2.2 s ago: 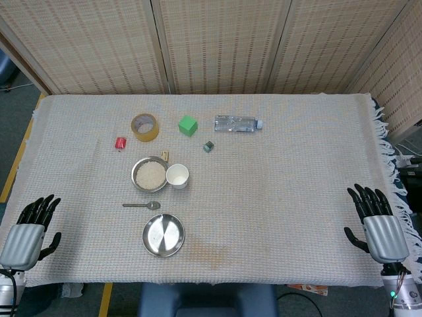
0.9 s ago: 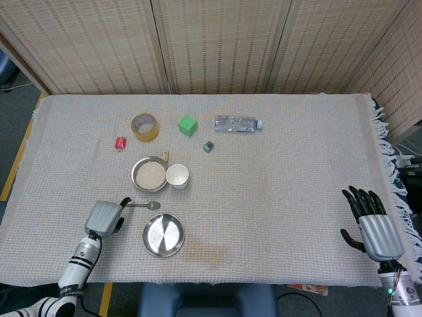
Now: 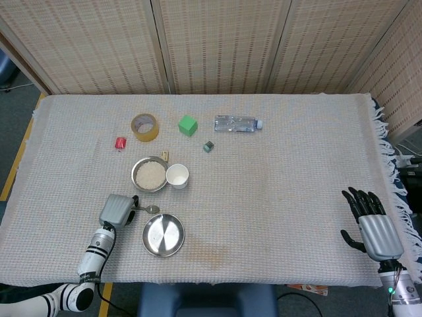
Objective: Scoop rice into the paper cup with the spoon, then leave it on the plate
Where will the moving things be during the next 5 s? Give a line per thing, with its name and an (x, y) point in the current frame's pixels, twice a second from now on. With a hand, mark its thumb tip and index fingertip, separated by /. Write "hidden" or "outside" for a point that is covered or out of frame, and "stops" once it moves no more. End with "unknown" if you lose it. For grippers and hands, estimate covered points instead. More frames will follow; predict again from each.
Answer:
metal spoon: (142, 209) (142, 209) (141, 212) (139, 212) (131, 208) (123, 194) (125, 181) (129, 173) (133, 174) (138, 177) (140, 178)
left robot hand: (134, 211)/(136, 201) (134, 212)/(136, 203) (133, 212)/(135, 204) (130, 212)/(132, 204) (121, 209)/(122, 201) (112, 195)/(113, 187) (115, 182)/(116, 174) (121, 173)/(123, 165) (126, 173)/(129, 165) (130, 177)/(133, 168) (130, 178)/(133, 169)

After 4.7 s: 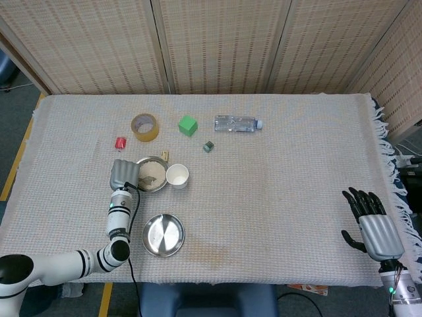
metal spoon: (140, 179) (140, 177) (143, 172) (150, 171) (160, 172) (164, 172) (168, 173) (171, 174) (171, 173) (168, 173) (155, 186)
left robot hand: (131, 178)/(134, 170) (129, 177)/(132, 169) (131, 173)/(134, 165) (139, 172)/(142, 163) (150, 172)/(155, 161) (157, 171)/(163, 157) (162, 172)/(169, 158) (165, 173)/(173, 160) (165, 172)/(173, 159) (162, 172)/(170, 158) (147, 185)/(152, 171)
right robot hand: (342, 230)/(343, 191) (342, 232)/(341, 192) (341, 232)/(340, 192) (340, 232)/(340, 192) (339, 234)/(338, 194) (336, 238)/(334, 198) (334, 242)/(331, 201) stops

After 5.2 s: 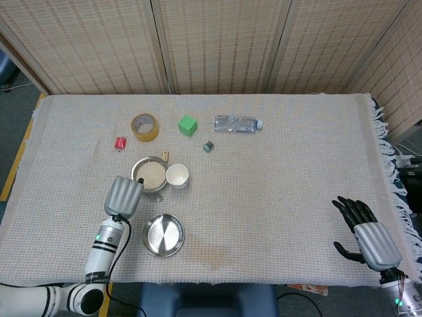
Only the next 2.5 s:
metal spoon: (146, 195) (138, 233) (158, 236) stops
left robot hand: (138, 194)/(142, 180) (127, 230)/(131, 217) (148, 234)/(154, 223) (152, 234)/(162, 214) (130, 229)/(137, 198) (100, 223)/(100, 189)
right robot hand: (334, 242)/(332, 201) (328, 245)/(324, 204) (328, 245)/(323, 205) (329, 244)/(324, 204) (330, 243)/(327, 203) (331, 242)/(328, 202)

